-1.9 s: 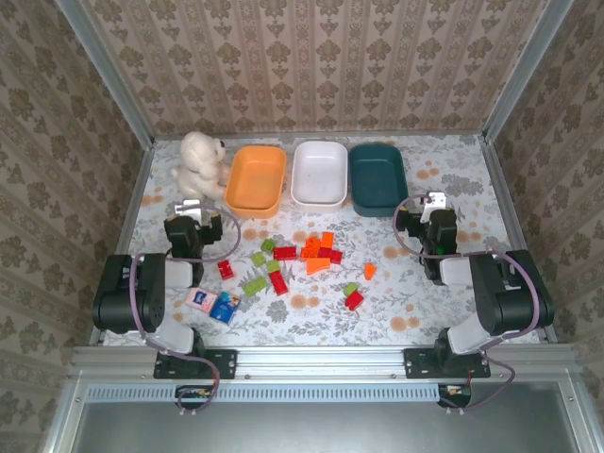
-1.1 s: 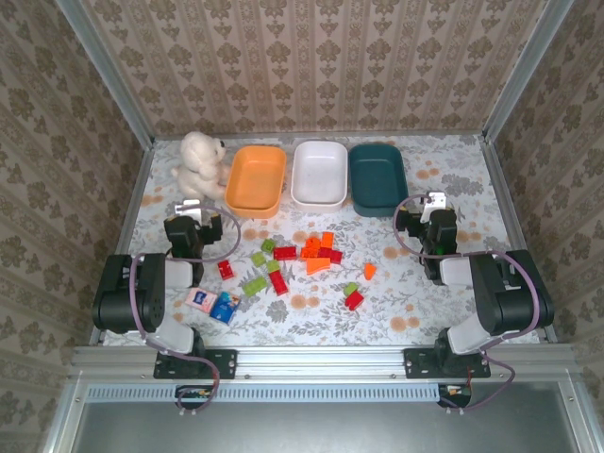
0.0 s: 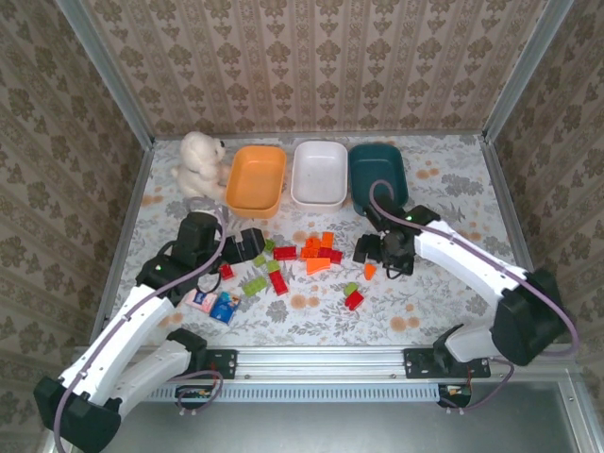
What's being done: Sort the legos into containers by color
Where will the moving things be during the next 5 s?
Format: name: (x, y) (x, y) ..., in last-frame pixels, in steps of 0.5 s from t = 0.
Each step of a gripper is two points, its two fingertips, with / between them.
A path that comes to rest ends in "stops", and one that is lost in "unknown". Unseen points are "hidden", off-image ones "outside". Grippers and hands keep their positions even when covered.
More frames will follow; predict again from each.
small orange wedge lego: (369, 271) (369, 271) (370, 271) (377, 204) (375, 190) hidden hidden hidden hidden hidden hidden
small red lego brick: (226, 270) (226, 270) (226, 270) (226, 270) (226, 270) (226, 270) (227, 270) (227, 270) (236, 247) (246, 218) (257, 189)
robot's left gripper: (228, 245)/(258, 237) (244, 249)/(273, 244) (247, 248)/(275, 244) (253, 229)/(282, 221) (258, 212)/(288, 201) (217, 243)/(248, 226) (212, 274)/(234, 262) (219, 272)/(235, 265) (226, 264)/(234, 261) (249, 190)/(257, 188) (251, 187)/(262, 186)
robot's right gripper: (363, 259)/(394, 268) (360, 271)/(380, 278) (364, 270)/(373, 273) (371, 192)/(380, 196) (371, 188)/(380, 191) (360, 171)/(381, 179) (307, 228)/(326, 225) (308, 235)/(326, 232) (307, 234)/(326, 231) (310, 216)/(330, 215) (324, 225)/(346, 224)

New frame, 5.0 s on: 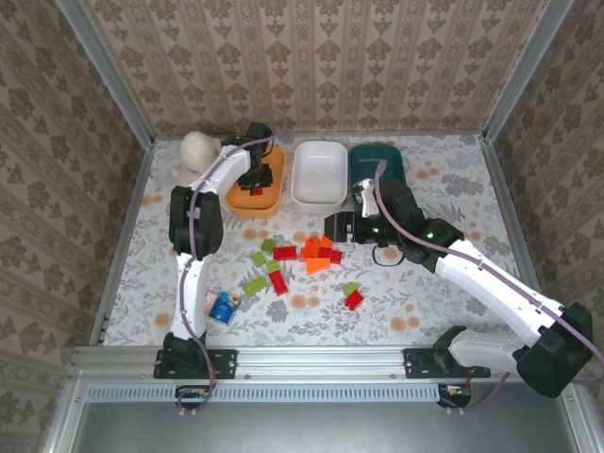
small green lego brick: (350, 289) (350, 289) (350, 289) hidden hidden hidden hidden (309, 191) (305, 192) stops
robot's left gripper: (251, 187)/(262, 186) (248, 188)/(269, 185) (263, 202)/(287, 197) (253, 219)/(277, 213) (253, 230)/(276, 225) (250, 237)/(270, 228) (229, 225)/(248, 210) (227, 227)/(246, 213) (224, 236)/(244, 223) (224, 240)/(244, 229) (254, 257)/(274, 257)
robot's right gripper: (325, 225)/(347, 225) (348, 266)/(373, 267) (347, 280)/(370, 289) (338, 287)/(357, 297) (342, 285)/(353, 291) (327, 249)/(335, 251) (305, 183)/(312, 185) (309, 185)/(318, 187) (305, 170)/(321, 175) (317, 173)/(336, 174) (349, 243)/(368, 241)

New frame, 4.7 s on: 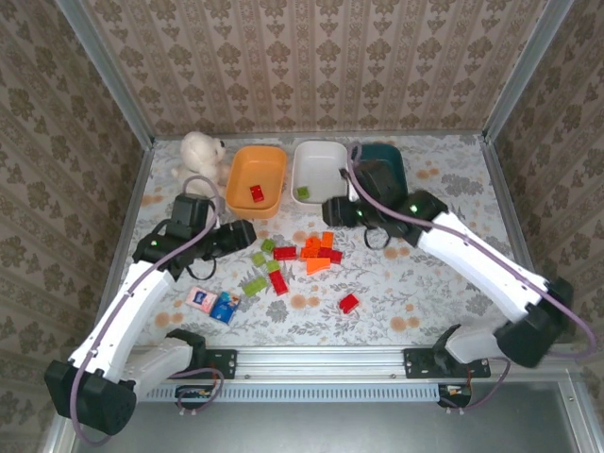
small red lego brick: (348, 303) (348, 303) (348, 303) hidden hidden hidden hidden hidden (260, 179) stops
robot's left gripper: (232, 242)/(252, 234) (256, 266)/(275, 266) (268, 277)/(287, 280) (331, 291)/(349, 309) (337, 296)/(351, 313) (342, 297)/(348, 304) (274, 210)/(283, 211) (254, 173)/(263, 172) (256, 181)/(267, 179) (249, 176)/(266, 172) (224, 206)/(242, 198)
robot's right gripper: (328, 210)/(347, 208) (350, 246)/(369, 245) (352, 251)/(371, 250) (386, 221)/(416, 228) (403, 207)/(436, 218) (396, 210)/(429, 220) (347, 207)/(376, 213) (323, 193)/(351, 202) (316, 194)/(343, 203) (301, 217)/(327, 217) (295, 249)/(320, 242)

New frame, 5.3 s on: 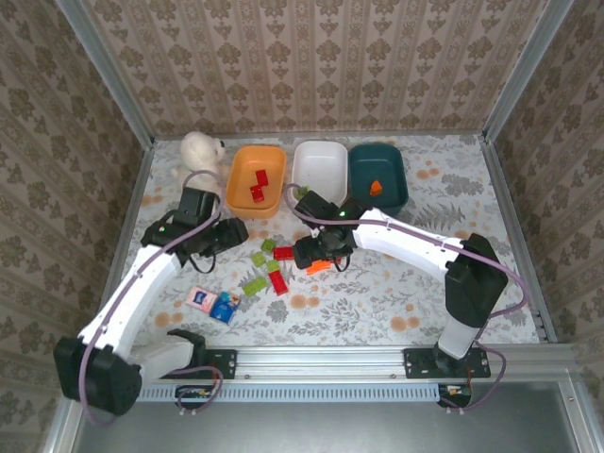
long orange sloped lego: (317, 265) (317, 265) (317, 265) (319, 268) (320, 270) (323, 270) (349, 239) (391, 192) stops
robot's left gripper: (224, 241)/(242, 233) (216, 249)/(234, 240) (216, 250)/(234, 241) (216, 250)/(234, 241) (217, 250)/(235, 241) (220, 253)/(238, 244) (236, 255)/(254, 248) (252, 249)/(270, 243) (253, 249)/(272, 244) (252, 252)/(271, 248) (267, 226)/(287, 223)
robot's right gripper: (304, 260)/(331, 252) (303, 274)/(320, 253) (307, 277)/(319, 252) (307, 279)/(317, 258) (306, 285)/(315, 265) (309, 282)/(314, 271) (321, 243)/(330, 234) (384, 179)/(396, 180) (384, 188)/(395, 190) (378, 174)/(397, 179) (366, 171)/(389, 173)

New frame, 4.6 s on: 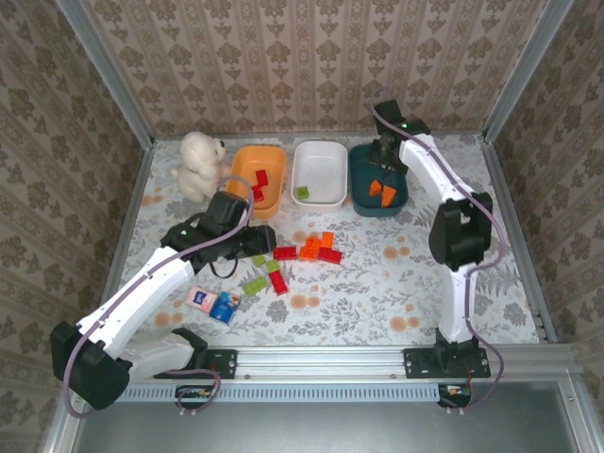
long green lego brick: (254, 286) (254, 286) (254, 286) (254, 286) (254, 286) (254, 286) (255, 287) (258, 290) (262, 293) (267, 266) (300, 209)
robot's left gripper: (252, 244)/(271, 241) (281, 226)/(301, 224) (278, 242)/(299, 240) (246, 269)/(264, 263) (244, 278)/(264, 278) (244, 282)/(265, 288) (249, 284)/(266, 289) (253, 290)/(270, 292) (259, 291)/(269, 293) (254, 282)/(263, 283) (296, 193)/(303, 193)
robot's right gripper: (376, 162)/(395, 167) (370, 198)/(392, 199) (374, 238)/(394, 238) (363, 244)/(382, 244) (359, 243)/(378, 243) (354, 242)/(373, 243) (352, 241)/(372, 241) (349, 239)/(369, 239) (348, 239)/(367, 240) (349, 234)/(366, 235) (351, 214)/(369, 220)

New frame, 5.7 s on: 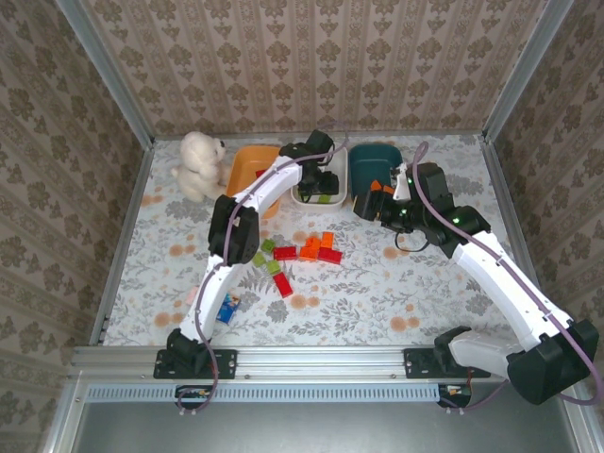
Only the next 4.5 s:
orange rectangular lego brick: (327, 240) (327, 240) (327, 240) (327, 240) (327, 240) (343, 209) (363, 179) (365, 194) (368, 198) (368, 198)
robot's left gripper: (315, 193)/(331, 193) (276, 168)/(293, 161) (233, 243)/(250, 234) (223, 249)/(239, 240) (225, 250)/(241, 241) (235, 247)/(250, 238) (247, 236)/(263, 228) (248, 237)/(264, 228) (263, 246)/(280, 241) (269, 281)/(290, 273)
robot's right gripper: (355, 206)/(373, 213) (335, 230)/(356, 229) (315, 232)/(338, 233) (320, 235)/(340, 238) (325, 237)/(337, 239) (341, 197)/(350, 199) (361, 180)/(370, 181) (363, 190)/(372, 191) (360, 188)/(378, 190) (330, 215)/(352, 214)

